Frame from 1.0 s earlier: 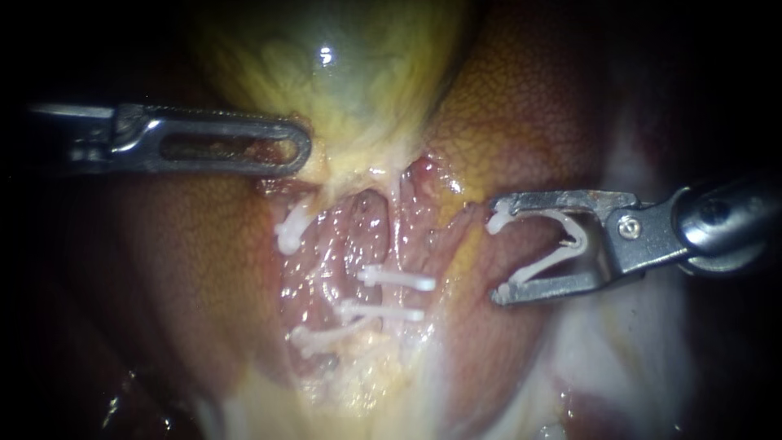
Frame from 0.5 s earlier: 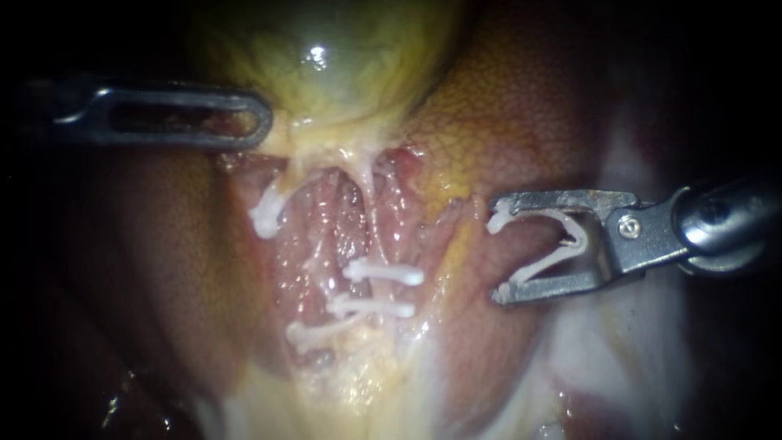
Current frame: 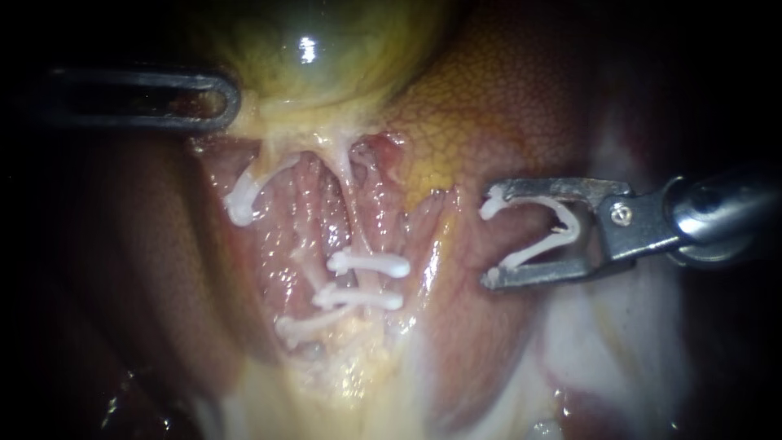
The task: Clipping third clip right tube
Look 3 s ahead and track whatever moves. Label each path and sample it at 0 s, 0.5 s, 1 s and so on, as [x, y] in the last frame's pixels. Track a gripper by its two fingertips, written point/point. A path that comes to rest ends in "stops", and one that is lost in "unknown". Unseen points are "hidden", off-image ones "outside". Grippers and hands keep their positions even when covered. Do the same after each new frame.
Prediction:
white surgical clip: [536, 231] [470, 211] [419, 205] [384, 205] [353, 197] [351, 187] [356, 183]
thin pink tissue tube: [358, 235] [363, 237] [363, 237] [363, 237] [363, 234] [364, 222] [368, 218]
left gripper: [240, 104]/[237, 95] [252, 114]/[249, 105] stops
right gripper: [483, 192]/[481, 282] [422, 176]/[415, 258] [378, 174]/[367, 248] [340, 177]/[329, 246] [302, 173]/[305, 234] [292, 163]/[299, 225] [293, 161]/[302, 219]

